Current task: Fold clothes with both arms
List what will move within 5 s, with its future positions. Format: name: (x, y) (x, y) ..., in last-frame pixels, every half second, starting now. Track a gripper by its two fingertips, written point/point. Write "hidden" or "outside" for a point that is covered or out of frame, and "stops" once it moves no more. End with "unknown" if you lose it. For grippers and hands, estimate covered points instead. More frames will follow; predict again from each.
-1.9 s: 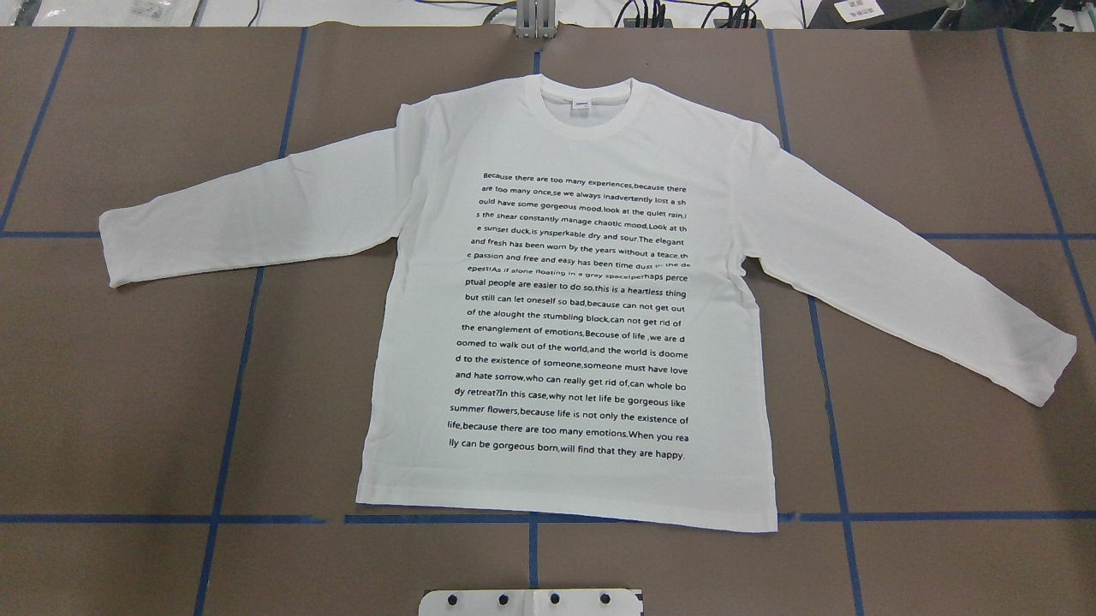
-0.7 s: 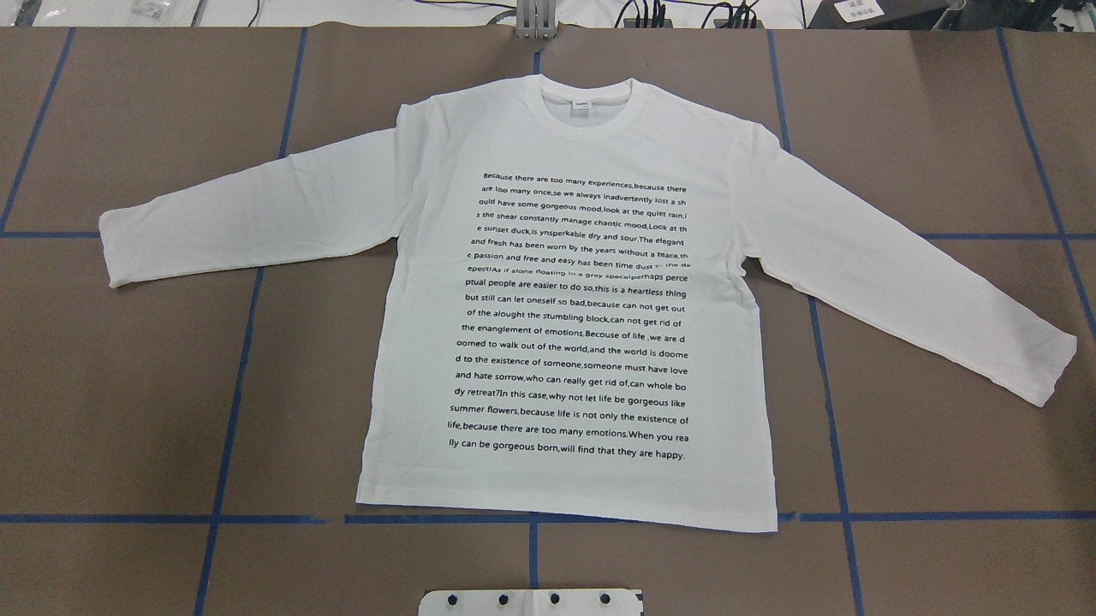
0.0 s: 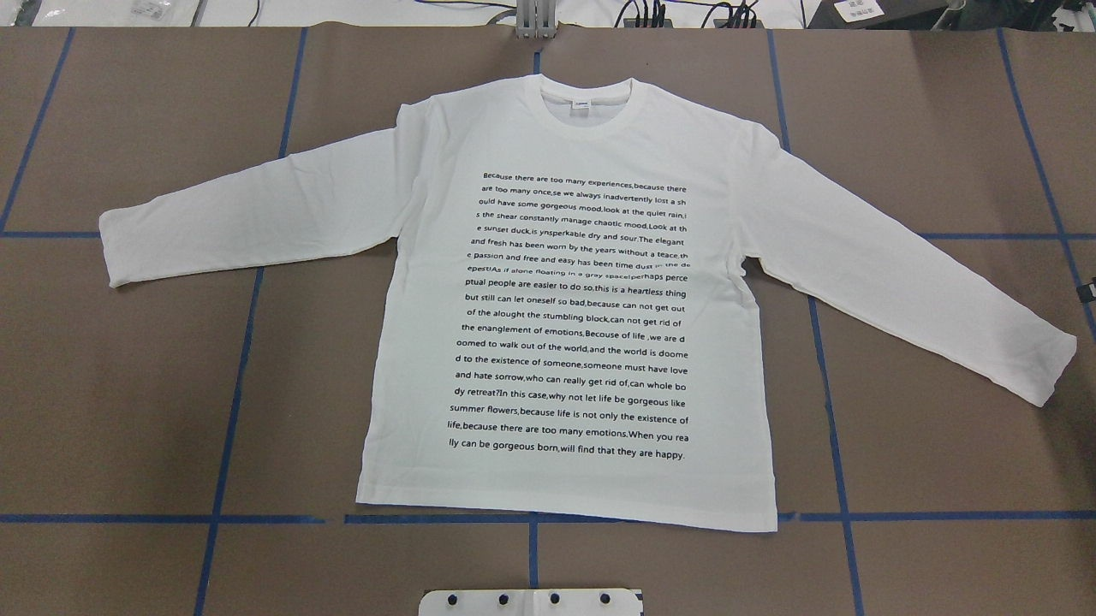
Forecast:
white long-sleeve printed shirt: (579, 291) (579, 291) (579, 291) (579, 291) (579, 291) (579, 291) (579, 291) (575, 291) (564, 290) (552, 289) (542, 292)
robot's right gripper: (1077, 303)/outside (1038, 330)/(1091, 323) (1044, 343)/outside (1048, 350)/outside (1050, 350)/(1084, 346) (1061, 348)/(1066, 348) (1066, 348)/(1067, 348) (1000, 282)/(1001, 282) (857, 149)/(858, 149) (651, 55)/(652, 55) (506, 116)/(507, 117)

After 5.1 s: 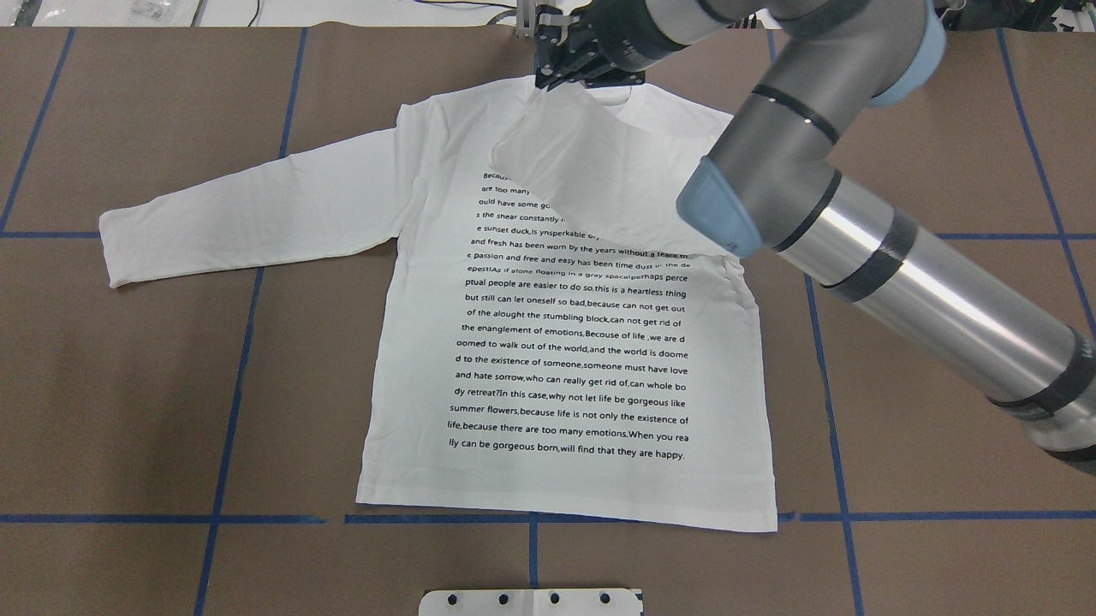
robot's left gripper: outside outside outside outside outside (18, 206)/(77, 201) (76, 247)/(134, 237) (68, 248)/(125, 242) (72, 240)/(123, 236) (80, 239)/(120, 236) (82, 238)/(123, 235)
robot's right gripper: (502, 125)/(503, 125) (452, 147)/(453, 148) (427, 143)/(428, 143) (396, 138)/(437, 145) (390, 131)/(457, 145) (512, 135)/(580, 144) (682, 145)/(751, 147) (748, 150)/(817, 150) stops

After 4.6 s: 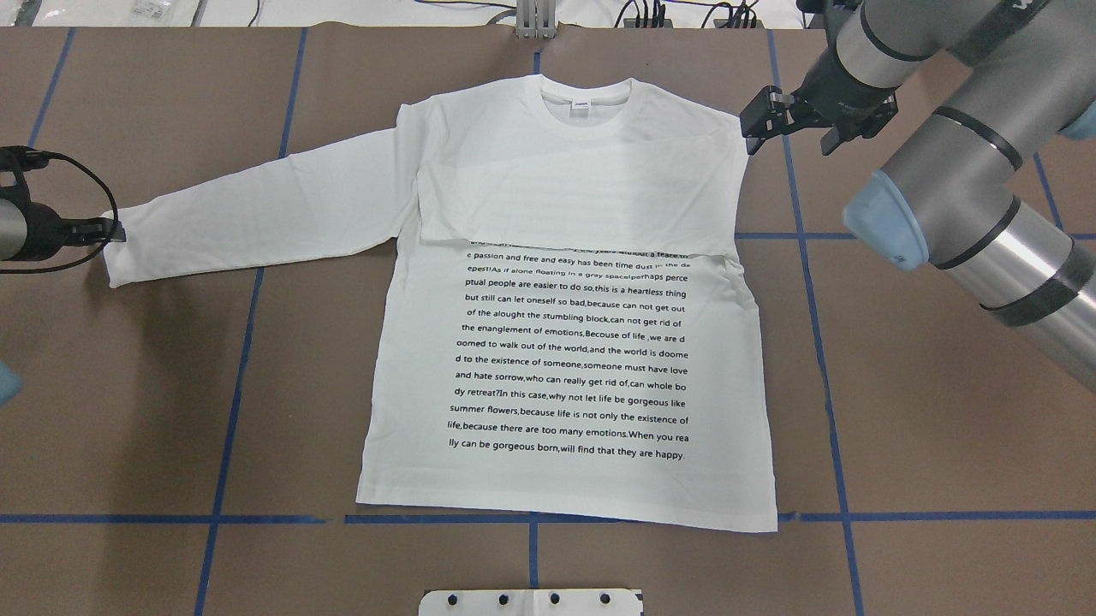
white long-sleeve printed shirt: (538, 296) (538, 296) (538, 296) (537, 296) (536, 296) (537, 296) (545, 298) (557, 300) (566, 303) (571, 306) (574, 308)
robot's left gripper: (81, 239)/(121, 235) (83, 239)/(123, 235) (89, 243)/(128, 240) (97, 244)/(126, 242) (115, 240)/(116, 240) (135, 222)/(136, 221) (239, 160)/(240, 160) (375, 82)/(377, 82) (575, 2)/(576, 2) (637, 70)/(638, 69) (658, 139)/(659, 138)
robot's right gripper: (751, 150)/(820, 150) (751, 150)/(820, 150) (751, 149)/(820, 150) (751, 149)/(820, 150) (751, 149)/(820, 150) (755, 150)/(823, 151) (794, 181)/(863, 181) (852, 221)/(921, 219) (884, 244)/(954, 240) stops

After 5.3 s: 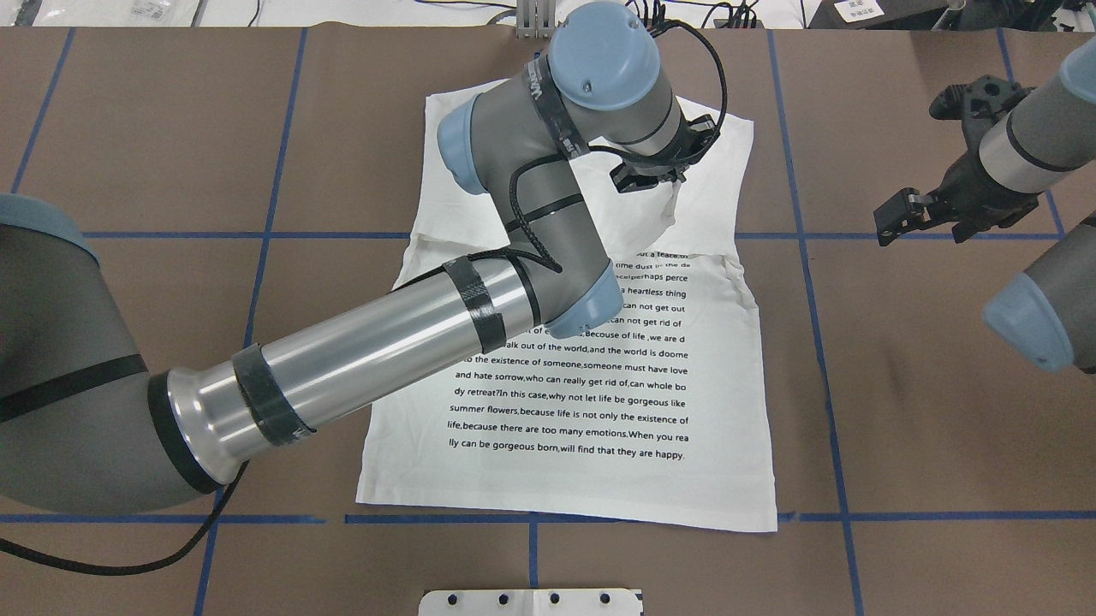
robot's left gripper: (676, 175)/(677, 175) (683, 210)/(719, 192) (651, 191)/(713, 165) (538, 200)/(600, 182) (399, 218)/(464, 211) (372, 229)/(438, 224) stops
robot's right gripper: (883, 241)/(952, 237) (880, 240)/(950, 237) (873, 234)/(943, 231) (821, 257)/(892, 262) (729, 346)/(798, 356) (701, 433)/(769, 445) (712, 477)/(780, 491) (721, 497)/(790, 510) (726, 505)/(790, 517) (730, 508)/(789, 519) (736, 509)/(786, 519)

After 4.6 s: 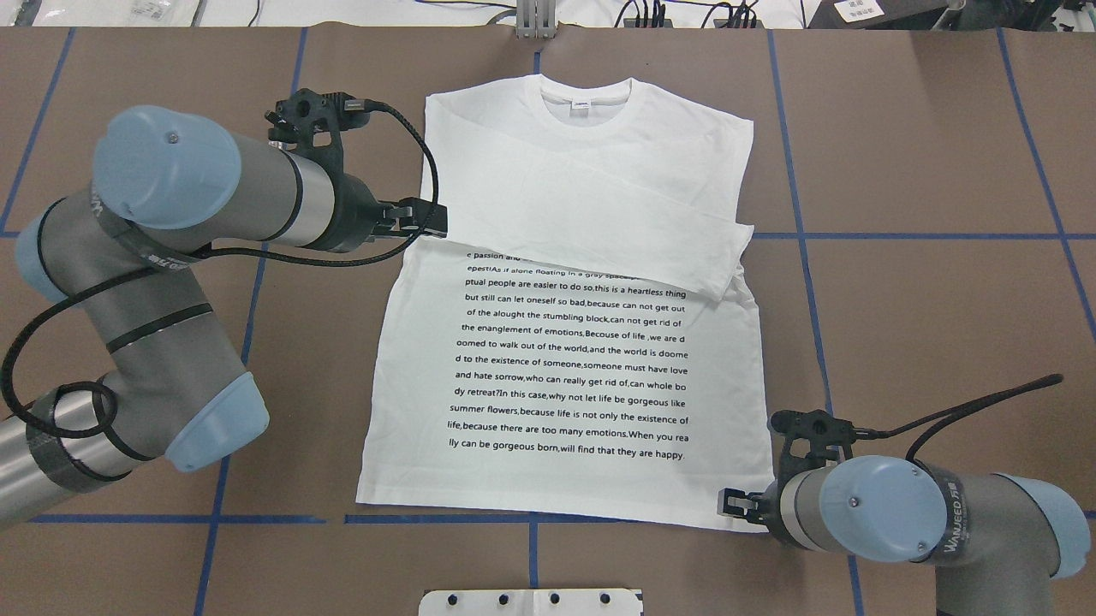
robot's left gripper: (376, 231)/(442, 228) (375, 232)/(441, 228) (375, 232)/(440, 228) (374, 232)/(439, 229) (369, 236)/(435, 230) (349, 323)/(414, 309) (351, 415)/(416, 398) (344, 454)/(400, 442) (349, 479)/(399, 469) (351, 484)/(394, 475) (356, 484)/(387, 478)
robot's right gripper: (732, 508)/(787, 519) (738, 510)/(788, 520) (743, 512)/(780, 519) (758, 516)/(761, 517) (745, 513)/(747, 513) (720, 496)/(723, 497) (705, 485)/(708, 486) (704, 481)/(706, 482) (705, 477)/(708, 478) stops

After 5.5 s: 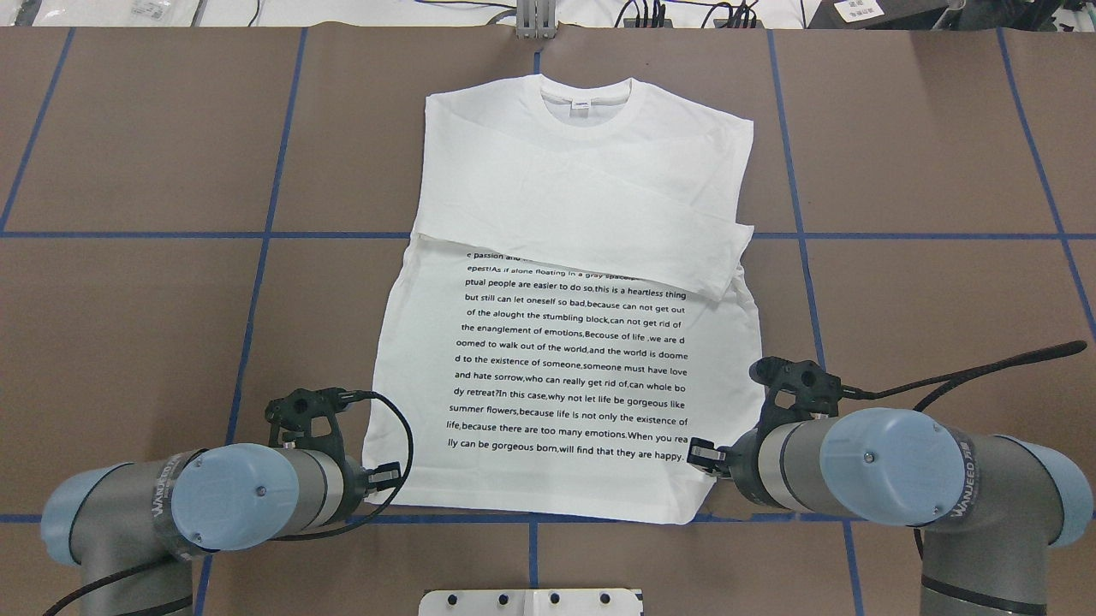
white long-sleeve printed shirt: (572, 308) (572, 309) (569, 318) (550, 390) (544, 388) (542, 356) (541, 324) (538, 313) (540, 303) (541, 295) (541, 291)
robot's left gripper: (369, 482)/(378, 480) (379, 484)/(381, 484) (388, 519)/(390, 519) outside outside (327, 462)/(329, 461) (299, 357)/(301, 357) (313, 293)/(315, 293) (319, 252)/(321, 252) (331, 223)/(333, 223) (352, 209)/(353, 209)
robot's right gripper: (711, 467)/(713, 468) (713, 461)/(715, 462) (709, 494)/(712, 495) (736, 593)/(739, 593) (781, 596)/(784, 596) (774, 480)/(777, 481) (789, 344)/(792, 345) (745, 250)/(747, 251) (747, 199)/(749, 200) (716, 170)/(718, 171) (716, 169)/(718, 170)

